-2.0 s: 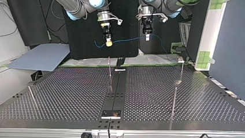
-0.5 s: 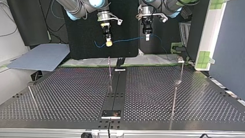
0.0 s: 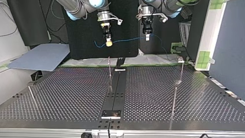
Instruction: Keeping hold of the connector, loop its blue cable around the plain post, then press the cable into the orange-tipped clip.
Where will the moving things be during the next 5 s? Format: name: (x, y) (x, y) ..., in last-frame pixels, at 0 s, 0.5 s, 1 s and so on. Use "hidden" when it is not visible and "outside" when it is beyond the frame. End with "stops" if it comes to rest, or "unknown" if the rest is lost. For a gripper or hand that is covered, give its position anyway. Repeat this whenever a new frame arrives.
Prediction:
blue cable: (139, 38) (139, 38) (139, 38) (139, 37) (139, 37) (139, 37) (138, 39) (136, 50) (134, 58) (134, 67) (146, 78)
robot's left gripper: (147, 40) (147, 40) (147, 40) (147, 40) (147, 40) (147, 40) (147, 41) (149, 52) (157, 59) (167, 65) (187, 77)
robot's right gripper: (109, 44) (109, 44) (109, 44) (109, 40) (109, 39) (109, 39) (107, 42) (106, 50) (106, 63) (103, 74) (101, 81)

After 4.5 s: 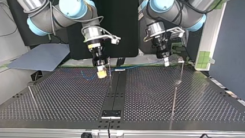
blue cable: (134, 67) (146, 78) (159, 90) (168, 99) (166, 99) (164, 98) (163, 95) (160, 89) (158, 86) (157, 84) (156, 83)
robot's left gripper: (167, 65) (187, 77) (207, 95) (215, 114) (202, 110) (193, 104) (186, 101) (181, 98) (178, 97) stops
robot's right gripper: (103, 74) (101, 81) (107, 85) (109, 88) (105, 90) (107, 87) (112, 82) (119, 71) (121, 61) (119, 57) (118, 53)

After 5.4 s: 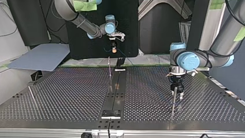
robot's right gripper: (115, 50) (111, 45) (109, 36) (107, 36) (106, 37) (103, 34) (101, 39) (100, 47) (95, 52) (94, 53) (95, 50)

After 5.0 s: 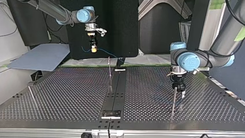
robot's left gripper: (180, 95) (181, 93) (186, 91) (182, 93) (182, 94) (183, 90) (183, 89) (181, 86) (179, 83) (181, 78) (181, 76)

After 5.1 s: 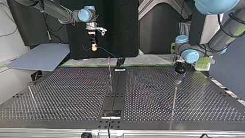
robot's left gripper: (181, 76) (180, 70) (180, 69) (183, 67) (188, 75) (193, 76) (197, 71) (194, 72) (190, 76) (181, 72) (181, 68)

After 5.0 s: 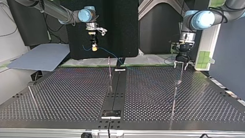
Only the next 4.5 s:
robot's left gripper: (181, 68) (183, 70) (190, 74) (213, 84) (228, 91) (214, 92) (215, 94) (206, 93) (183, 82) (184, 80)

